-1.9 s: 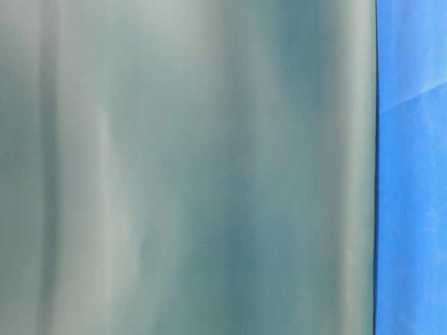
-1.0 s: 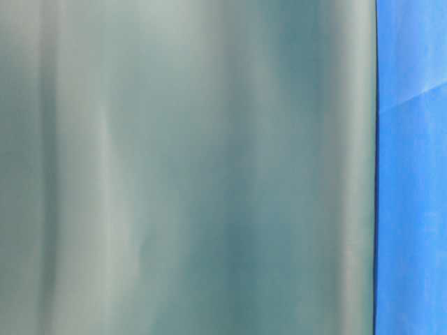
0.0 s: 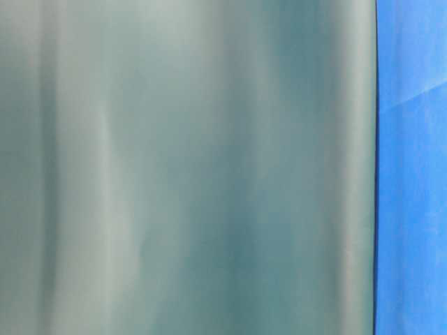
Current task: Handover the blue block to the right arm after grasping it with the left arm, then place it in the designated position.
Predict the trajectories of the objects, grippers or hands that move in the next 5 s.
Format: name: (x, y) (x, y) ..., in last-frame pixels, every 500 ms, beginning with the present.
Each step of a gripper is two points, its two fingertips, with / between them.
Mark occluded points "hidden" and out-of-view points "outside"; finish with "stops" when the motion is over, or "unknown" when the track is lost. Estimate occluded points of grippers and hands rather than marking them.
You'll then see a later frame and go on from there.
left gripper: outside (148, 257)/(170, 240) (191, 197)/(203, 188) (233, 137)/(236, 136) (275, 94)/(268, 99) (308, 124)/(299, 127) (329, 142)/(318, 144) (335, 139)/(323, 142) (350, 133)/(338, 136) (382, 130)/(367, 134) (430, 136)/(422, 142)

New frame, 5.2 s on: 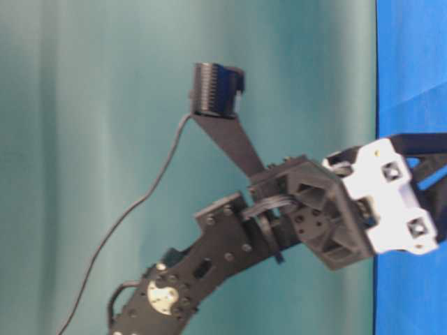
blue block: hidden hidden hidden hidden hidden (370, 156) (304, 155) (221, 158) (186, 160) stops
left gripper: (446, 138)/(446, 145) outside outside outside outside (393, 151)/(377, 154) (322, 152)/(310, 155) (235, 154)/(231, 157) (198, 157)/(198, 159) stops

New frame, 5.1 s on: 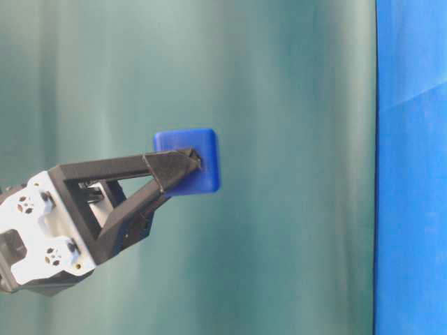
blue block: (187, 162) (180, 160) (152, 183) (128, 215) (119, 231) stops
left gripper: (200, 158)/(200, 161) (190, 154)/(193, 156) (156, 175)/(166, 174) (126, 207)/(145, 203) (113, 224)/(137, 219) stops

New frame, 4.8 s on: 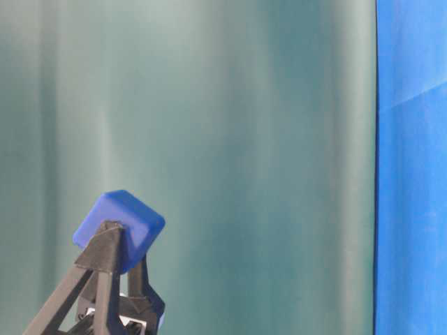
blue block: (119, 231) (119, 231) (117, 233) (117, 233) (114, 233) (111, 234) (117, 234) (131, 232) (125, 146) (126, 43) (130, 37)
left gripper: (113, 223)/(138, 218) (113, 223)/(138, 218) (110, 225)/(136, 220) (110, 226)/(135, 220) (109, 226)/(135, 220) (107, 227)/(134, 221) (114, 226)/(139, 220) (102, 225)/(135, 213) (101, 226)/(135, 213) stops
right gripper: outside outside (103, 59)/(177, 37) (105, 193)/(182, 176) (84, 255)/(163, 247) (84, 261)/(161, 254) (88, 261)/(169, 252) (96, 257)/(179, 249) (104, 177)/(177, 154) (108, 86)/(177, 55) (113, 80)/(182, 47)

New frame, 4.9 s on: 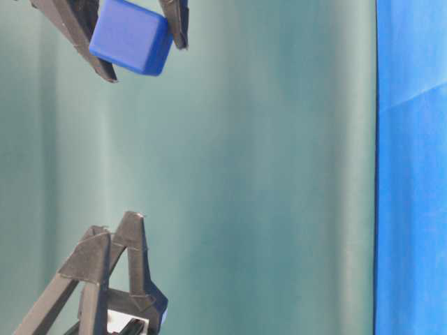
blue block: (131, 37) (130, 35) (113, 27) (109, 21) (107, 18) (108, 18) (112, 17) (120, 15) (134, 12) (162, 6) (190, 1)
left gripper: (99, 228)/(134, 214) (99, 228)/(134, 214) (99, 228)/(134, 214) (99, 228)/(134, 214) (98, 228)/(133, 214) (98, 228)/(133, 214) (98, 228)/(133, 214) (98, 228)/(133, 214) (97, 228)/(132, 213) (93, 227)/(129, 212) (90, 226)/(126, 211)
right gripper: (112, 80)/(182, 47) (116, 80)/(181, 44) (121, 64)/(142, 26) (123, 56)/(128, 19) (123, 52)/(122, 16) (124, 52)/(122, 16) (129, 51)/(127, 14) (137, 48)/(136, 12) (152, 43)/(152, 9) (180, 34)/(182, 5) (208, 24)/(211, 1)

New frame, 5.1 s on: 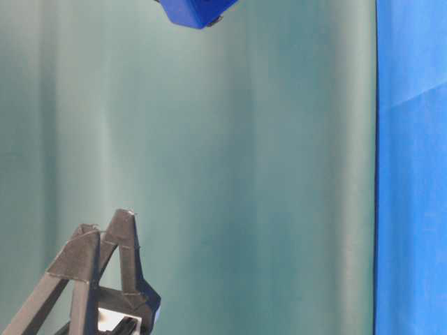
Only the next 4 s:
blue block: (197, 0) (204, 0) (247, 29) (348, 86) (417, 124) hidden hidden hidden hidden
left gripper: (89, 226)/(125, 211) (89, 226)/(126, 211) (92, 226)/(127, 211) (93, 227)/(128, 211) (98, 228)/(132, 212) (108, 230)/(140, 214) stops
right gripper: (216, 21)/(219, 0) (223, 26)/(230, 0) (263, 52)/(278, 23) (360, 103)/(379, 75) (433, 146)/(446, 120) (446, 166)/(446, 143) (446, 166)/(446, 143) (446, 165)/(446, 143) (325, 133)/(347, 116)

